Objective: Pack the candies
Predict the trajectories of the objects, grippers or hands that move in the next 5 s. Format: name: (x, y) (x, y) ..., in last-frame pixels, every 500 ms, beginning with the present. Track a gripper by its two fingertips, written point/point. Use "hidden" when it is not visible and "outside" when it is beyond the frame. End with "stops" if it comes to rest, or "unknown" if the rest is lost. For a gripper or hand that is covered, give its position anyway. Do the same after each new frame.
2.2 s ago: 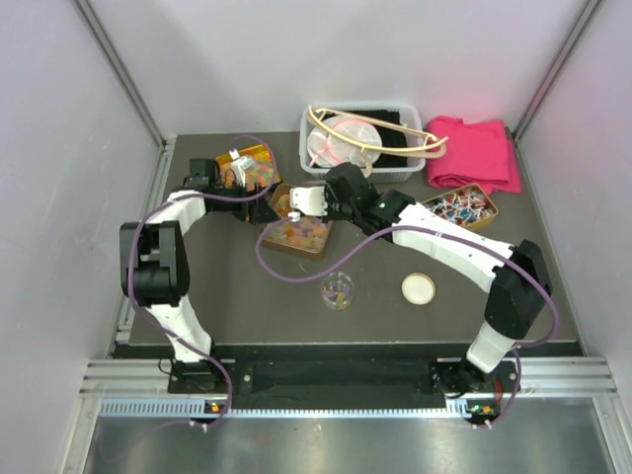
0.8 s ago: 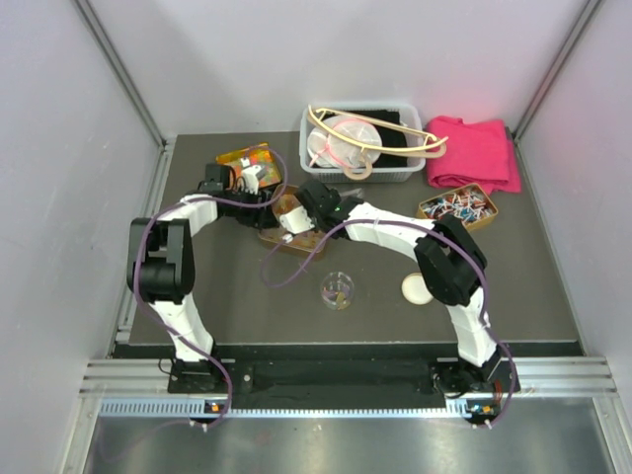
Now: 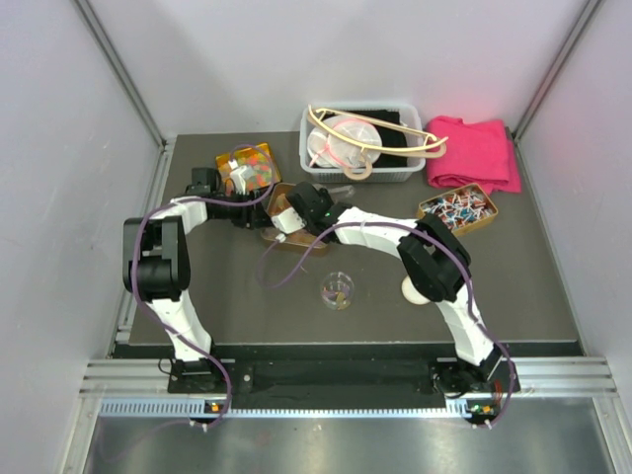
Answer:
brown tin of gummy candies: (297, 218) (300, 216) (301, 215) (302, 217) (300, 221) (299, 225) (296, 235) (293, 246) stops
clear plastic scoop: (313, 202) (312, 199) (313, 203) (312, 210) (309, 218) (306, 225) (304, 239) (303, 252) (305, 249) (309, 241) (325, 243)
robot's left gripper: (266, 222)/(276, 225) (268, 224)/(278, 226) (268, 224)/(278, 226) (268, 224)/(278, 226) (268, 224)/(278, 226) (267, 224)/(277, 226) (267, 226)/(277, 227) (269, 224)/(279, 226) (270, 224)/(279, 225) (268, 207)/(277, 208) (256, 195)/(264, 195)
robot's right gripper: (327, 196)/(324, 190) (328, 190)/(324, 184) (331, 197)/(328, 191) (320, 217)/(318, 211) (316, 234)/(313, 228) (310, 239)/(309, 232) (302, 245)/(301, 237) (305, 257)/(304, 250) (309, 256)/(309, 249) (313, 247)/(314, 240) (327, 241)/(328, 234)

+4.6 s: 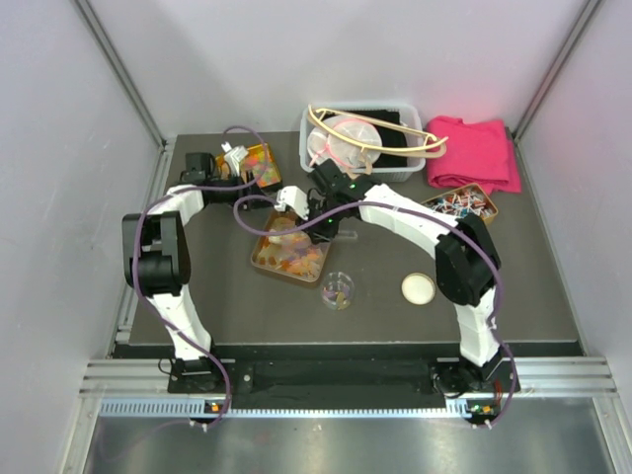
clear plastic scoop: (310, 238) (331, 245) (359, 263) (373, 274) (366, 277) (360, 279) (356, 281) (343, 258) (327, 231) (318, 221) (314, 230)
robot's left gripper: (266, 204)/(275, 205) (251, 190)/(260, 190) (249, 194)/(258, 195) (248, 204)/(257, 206) (247, 207)/(257, 209) (248, 209)/(257, 211) (248, 211)/(258, 212) (248, 218)/(258, 220) (246, 231)/(257, 233) (248, 234)/(258, 236) (252, 233)/(262, 235)
robot's right gripper: (314, 241)/(315, 234) (336, 249)/(337, 242) (367, 264)/(368, 256) (387, 277)/(387, 269) (389, 281)/(388, 273) (384, 272)/(383, 264) (384, 271)/(382, 263) (377, 256)/(375, 247) (342, 219)/(340, 211) (332, 214)/(330, 208) (328, 224)/(326, 218)

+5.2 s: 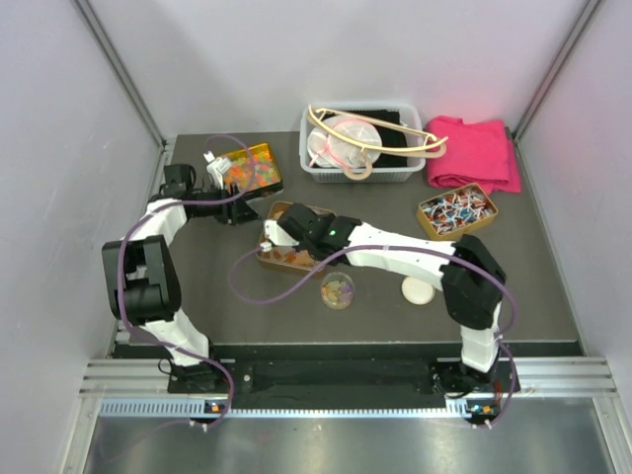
robot's left gripper: (253, 215)/(262, 217) (268, 216)/(276, 218) (274, 218)/(281, 220) (274, 221)/(282, 224) (272, 220)/(280, 223) (270, 216)/(278, 218) (276, 218)/(284, 221) (280, 221)/(287, 224) (259, 211)/(273, 214) (258, 238)/(271, 240) (259, 245)/(268, 246)
robot's right gripper: (327, 226)/(326, 218) (322, 233)/(322, 225) (322, 235)/(323, 227) (317, 229)/(318, 220) (319, 227)/(320, 218) (325, 232)/(326, 224) (314, 229)/(314, 221) (313, 231)/(313, 222) (323, 230)/(323, 222) (329, 229)/(329, 222) (322, 224)/(321, 217)

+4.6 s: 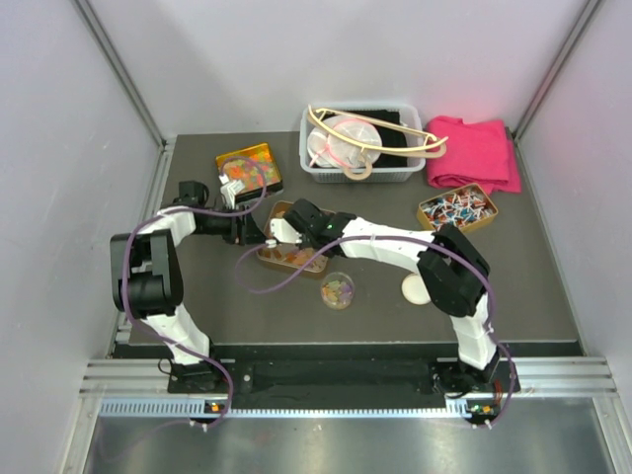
clear plastic scoop: (312, 243) (311, 240) (311, 234) (314, 226) (314, 227) (317, 234) (316, 235) (317, 235) (319, 234) (322, 231) (327, 226)
robot's left gripper: (258, 239)/(270, 241) (259, 245)/(268, 246) (264, 249)/(269, 250) (264, 245)/(270, 246) (267, 242)/(272, 242) (268, 238)/(272, 238) (269, 232)/(272, 232) (272, 229)/(275, 229) (278, 226)/(280, 226) stops
robot's right gripper: (328, 228)/(328, 221) (321, 224)/(321, 217) (321, 221)/(321, 214) (324, 225)/(323, 218) (317, 229)/(315, 223) (318, 236)/(316, 230) (313, 237)/(310, 231) (316, 240)/(313, 234) (315, 243)/(312, 236) (327, 232)/(324, 225) (336, 225)/(332, 219)

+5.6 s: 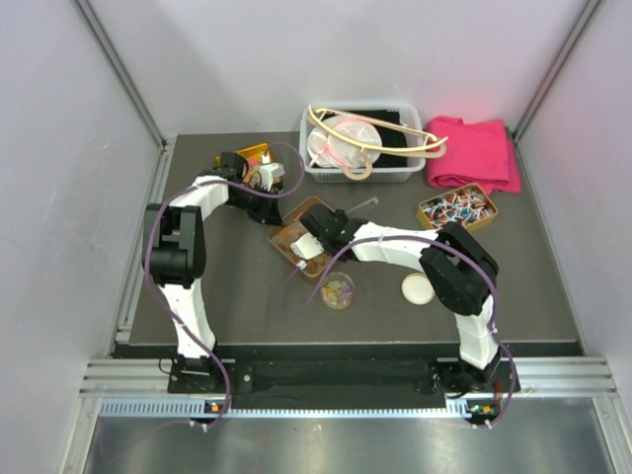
brown tin of gummy candies: (309, 237) (310, 234) (311, 246) (314, 256) stops
clear plastic scoop: (332, 219) (336, 213) (343, 200) (344, 199) (337, 210) (331, 226) (323, 240) (325, 243) (328, 246) stops
robot's left gripper: (283, 225)/(284, 226) (283, 224)/(285, 225) (284, 225)/(285, 226) (291, 223)/(292, 223) (292, 219)/(293, 220) (293, 218)/(295, 219) (295, 219)/(296, 220) (294, 221)/(295, 222) (289, 227)/(290, 228) (288, 231)/(289, 231) (284, 217)/(288, 221)
robot's right gripper: (347, 217)/(343, 212) (349, 210)/(345, 204) (356, 191)/(352, 185) (352, 197)/(350, 190) (339, 208)/(338, 201) (335, 222)/(334, 214) (322, 223)/(321, 215) (325, 225)/(324, 217) (344, 226)/(342, 218) (353, 239)/(350, 231) (354, 239)/(351, 232)

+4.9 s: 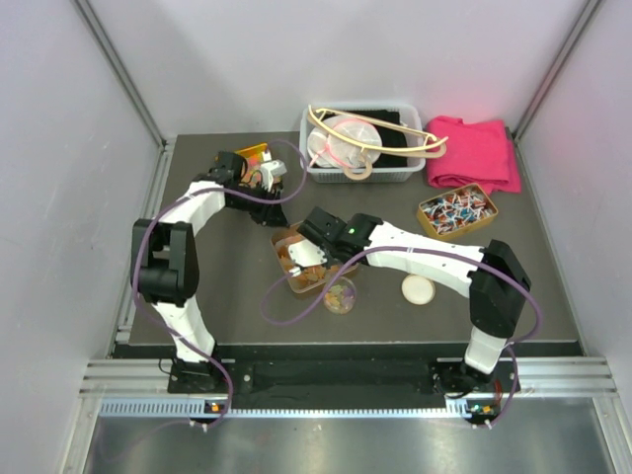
brown tin of gummy candies: (315, 254) (315, 254) (315, 253) (314, 250) (314, 249) (314, 249) (315, 248) (315, 248) (315, 247) (313, 245) (307, 236)
clear plastic scoop: (331, 248) (331, 248) (331, 248) (322, 245) (320, 243) stops
robot's left gripper: (287, 223)/(290, 226) (275, 221)/(284, 228) (281, 225)/(285, 228) (285, 229)/(287, 230) (286, 229)/(287, 230) (286, 229)/(287, 230) (286, 229)/(287, 230) (282, 229)/(283, 230) (280, 229)/(282, 230) (280, 229)/(281, 230) (274, 226)/(275, 227)
robot's right gripper: (354, 239)/(351, 232) (354, 239)/(351, 232) (355, 241)/(352, 233) (348, 247)/(345, 240) (339, 244)/(337, 237) (334, 249)/(331, 242) (328, 251)/(327, 244) (318, 256)/(318, 249) (312, 256)/(312, 248) (313, 258)/(314, 251) (315, 253)/(317, 246)

